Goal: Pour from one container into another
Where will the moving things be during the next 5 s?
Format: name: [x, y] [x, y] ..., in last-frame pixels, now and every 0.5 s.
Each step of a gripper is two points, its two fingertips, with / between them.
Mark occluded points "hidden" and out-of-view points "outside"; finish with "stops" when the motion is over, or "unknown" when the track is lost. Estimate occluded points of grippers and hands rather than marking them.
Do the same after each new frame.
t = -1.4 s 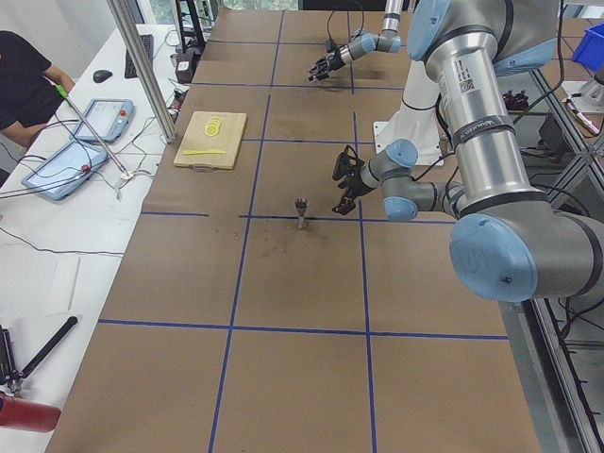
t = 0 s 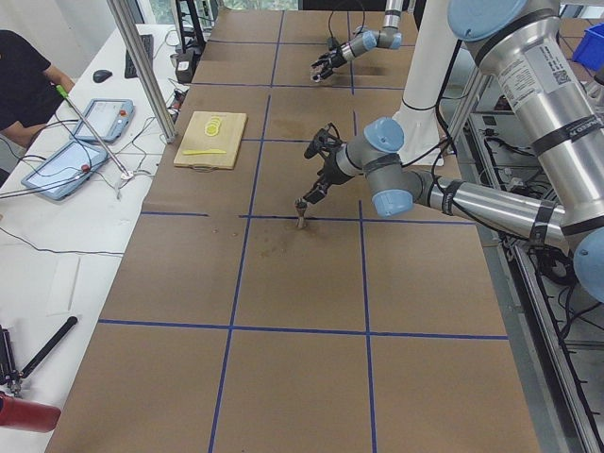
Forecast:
robot's left gripper: [305, 199]/[319, 177] [298, 199]/[314, 178] [294, 199]/[310, 179] [289, 199]/[306, 178] [287, 198]/[303, 178] [285, 199]/[301, 179] [284, 199]/[301, 178] [285, 199]/[302, 179] [283, 218]/[302, 198] [269, 252]/[290, 232] [226, 281]/[250, 260]
robot's right gripper: [313, 80]/[312, 69] [320, 78]/[318, 69] [332, 79]/[328, 71] [341, 76]/[335, 69] [339, 65]/[334, 61] [329, 60]/[324, 54] [322, 52]/[319, 43] [318, 44]/[315, 33] [316, 36]/[313, 26] [317, 32]/[314, 22] [315, 23]/[311, 13]

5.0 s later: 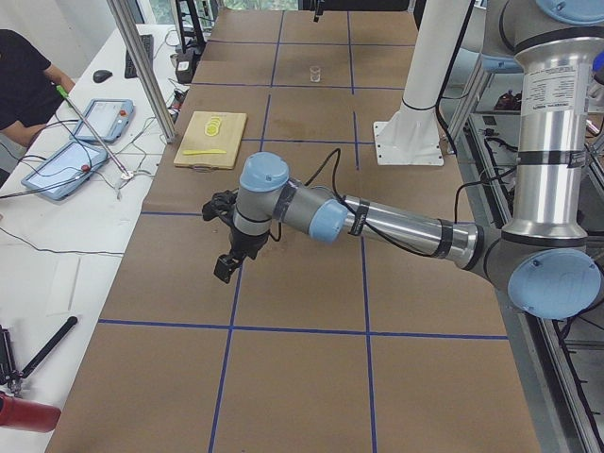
robot's left gripper: [227, 280]/[251, 259] [228, 307]/[249, 278] [243, 321]/[257, 287] [243, 339]/[255, 305] [245, 344]/[252, 309] [246, 341]/[251, 305] [246, 339]/[251, 303] [245, 338]/[251, 302] [243, 335]/[250, 300] stops
robot's right gripper: [315, 24]/[312, 14] [311, 10]/[306, 0] [311, 6]/outside [312, 12]/[310, 5] [311, 10]/[311, 3] [309, 9]/[310, 2] [307, 8]/[308, 2] [307, 9]/[308, 3] [304, 9]/[305, 3] [295, 9]/[296, 3] [293, 10]/[294, 4]

